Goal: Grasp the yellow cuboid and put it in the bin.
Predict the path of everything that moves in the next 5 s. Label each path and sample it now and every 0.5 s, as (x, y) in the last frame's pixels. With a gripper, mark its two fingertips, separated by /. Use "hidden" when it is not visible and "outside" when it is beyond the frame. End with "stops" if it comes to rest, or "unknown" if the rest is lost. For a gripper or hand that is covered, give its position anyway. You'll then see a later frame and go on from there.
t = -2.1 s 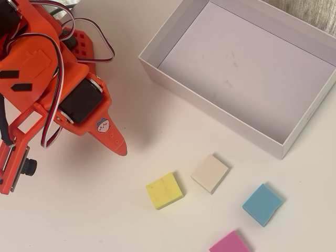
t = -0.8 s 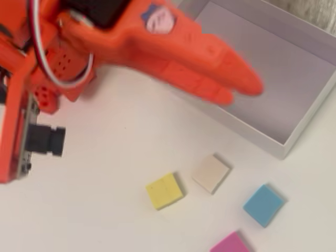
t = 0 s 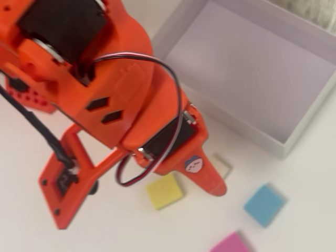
orange robot gripper: (224, 194)/(187, 166) (202, 203)/(170, 172) (183, 221)/(155, 181) (185, 223)/(156, 180) (184, 224)/(156, 179) (188, 223)/(158, 177) (201, 218)/(166, 173) (215, 213)/(173, 168) (211, 206)/(184, 164) (194, 215)/(163, 175) (194, 210)/(160, 174)

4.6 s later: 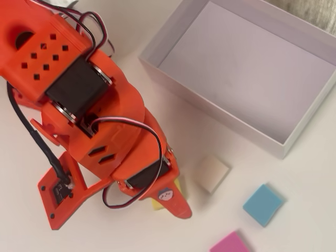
yellow cuboid: (166, 193) (166, 193) (166, 193) (166, 193) (166, 193) (167, 192) (173, 179) (202, 116) (227, 74) (228, 83) (228, 83)
orange robot gripper: (189, 217)/(157, 178) (195, 208)/(161, 172) (201, 200)/(166, 167) (204, 194)/(168, 163) (190, 200)/(164, 169) (177, 207)/(160, 175) (174, 197)/(162, 169) (214, 119)/(189, 116) (264, 43)/(220, 69) (192, 70)/(185, 122) (143, 119)/(149, 151)

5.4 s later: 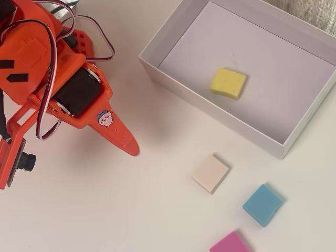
orange robot gripper: (138, 155)/(132, 151) (129, 152)/(125, 148) stops

